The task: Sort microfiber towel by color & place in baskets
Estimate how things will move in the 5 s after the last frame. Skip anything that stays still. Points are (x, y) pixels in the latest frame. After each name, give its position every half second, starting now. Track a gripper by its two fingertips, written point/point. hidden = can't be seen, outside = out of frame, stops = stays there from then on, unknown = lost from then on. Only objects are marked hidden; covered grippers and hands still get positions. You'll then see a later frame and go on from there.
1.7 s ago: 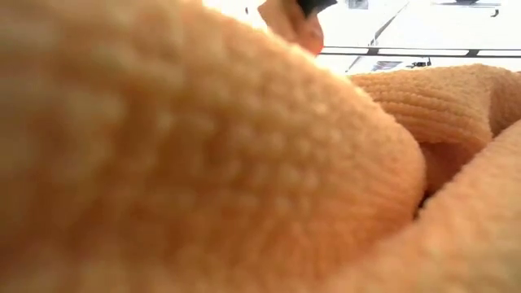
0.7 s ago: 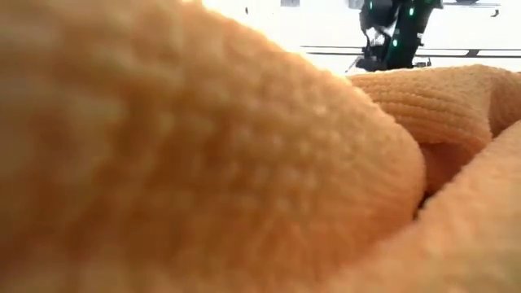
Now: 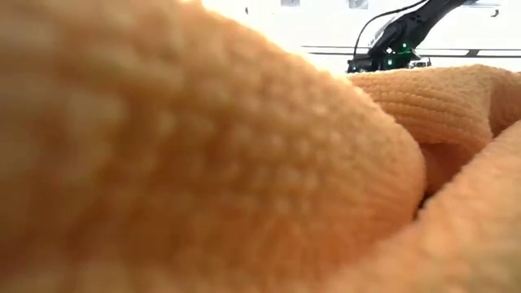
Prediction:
robot's left gripper: (172, 9)/(176, 2) (171, 10)/(175, 4) (172, 9)/(176, 3) (172, 9)/(176, 3) (172, 9)/(176, 3) (172, 10)/(177, 4) (177, 17)/(182, 11) stops
robot's right gripper: (382, 149)/(383, 148) (380, 134)/(388, 135) (391, 115)/(402, 118) (404, 116)/(415, 120) (394, 115)/(405, 119) (382, 117)/(386, 117) (382, 146)/(383, 146) (383, 168)/(383, 167) (384, 170)/(384, 170) (392, 127)/(394, 126) (389, 101)/(393, 103)

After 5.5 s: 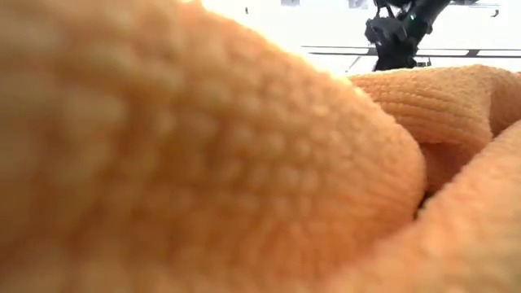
robot's left gripper: (175, 25)/(178, 19) (172, 21)/(173, 18) (197, 0)/outside (279, 9)/outside (318, 88)/(326, 82) (321, 141)/(328, 139) (301, 38)/(301, 38) outside outside outside (266, 58)/(266, 58)
robot's right gripper: (370, 86)/(371, 86) (355, 54)/(356, 55) (394, 66)/(394, 66) (409, 63)/(409, 63) (413, 62)/(413, 62) (413, 63)/(413, 63) (413, 63)/(413, 63) (398, 53)/(398, 53) (391, 57)/(391, 57) (378, 62)/(378, 62) (372, 68)/(372, 68)

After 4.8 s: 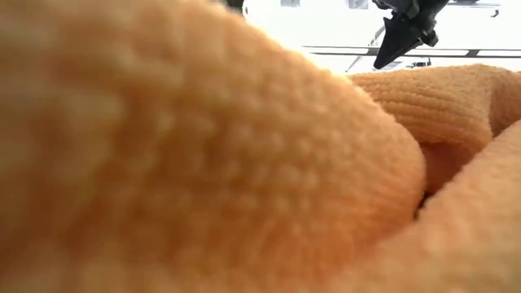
robot's left gripper: (254, 26)/(254, 26) (254, 95)/(254, 95) (255, 100)/(255, 100) (260, 130)/(266, 128) (264, 101)/(272, 97) (248, 58)/(256, 54) (254, 14)/(254, 14) (247, 16)/(247, 16) (180, 5)/(180, 5) (142, 41)/(142, 41) (141, 44)/(141, 44)
robot's right gripper: (375, 67)/(375, 67) (368, 68)/(368, 68) (368, 69)/(368, 69) (369, 69)/(369, 69) (371, 71)/(371, 71) (376, 74)/(376, 74) (380, 67)/(380, 67) (392, 56)/(392, 56) (383, 58)/(383, 58) (448, 88)/(448, 88) (451, 143)/(464, 144)

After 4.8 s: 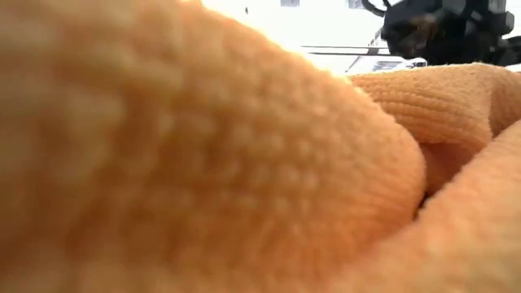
orange microfiber towel: hidden hidden (412, 91) (383, 70) (370, 46) (394, 41) (387, 43) (376, 45) (366, 50) (380, 63) (397, 82)
robot's left gripper: (141, 45)/(141, 45) (138, 43)/(138, 43) (138, 42)/(138, 42) (141, 40)/(141, 40) (162, 23)/(162, 23) (187, 17)/(187, 17) (200, 13)/(200, 13) (201, 18)/(201, 18) (201, 25)/(201, 25) (201, 32)/(201, 32) (200, 35)/(200, 35)
robot's right gripper: (448, 120)/(454, 121) (450, 172)/(468, 172) (442, 146)/(443, 147) (382, 1)/(382, 1) outside outside outside outside outside (364, 5)/(364, 5) (392, 42)/(392, 42)

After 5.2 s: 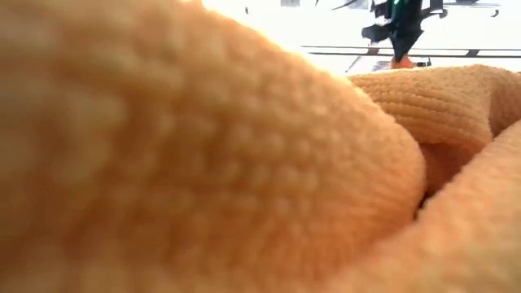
robot's left gripper: (200, 35)/(200, 35) (200, 34)/(200, 34) (201, 33)/(201, 33) (201, 33)/(201, 33) (201, 33)/(201, 33) (201, 35)/(201, 35) (201, 36)/(201, 36) (200, 37)/(200, 37) (189, 49)/(189, 49) (170, 60)/(171, 58) (141, 75)/(142, 72)
robot's right gripper: (399, 58)/(399, 58) (378, 111)/(378, 111) (378, 133)/(378, 133) (381, 164)/(381, 164) (377, 165)/(377, 165) (378, 142)/(379, 142) (379, 117)/(382, 118) (373, 73)/(373, 73) (360, 41)/(360, 41) (352, 47)/(352, 47) (359, 60)/(359, 60)

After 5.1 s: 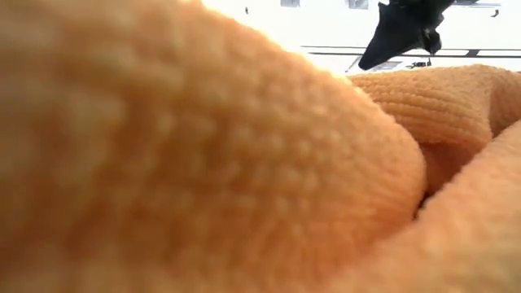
robot's left gripper: (142, 70)/(144, 67) (136, 70)/(138, 68) (103, 96)/(106, 96) (73, 107)/(78, 111) (40, 127)/(41, 134) (57, 82)/(57, 82) outside outside outside outside outside
robot's right gripper: (361, 67)/(361, 67) (389, 57)/(389, 57) (400, 52)/(400, 52) (403, 52)/(403, 52) (403, 53)/(403, 53) (404, 57)/(404, 57) (404, 58)/(404, 58) (403, 58)/(403, 58) (393, 58)/(393, 58) (382, 41)/(382, 41) (379, 43)/(379, 43)

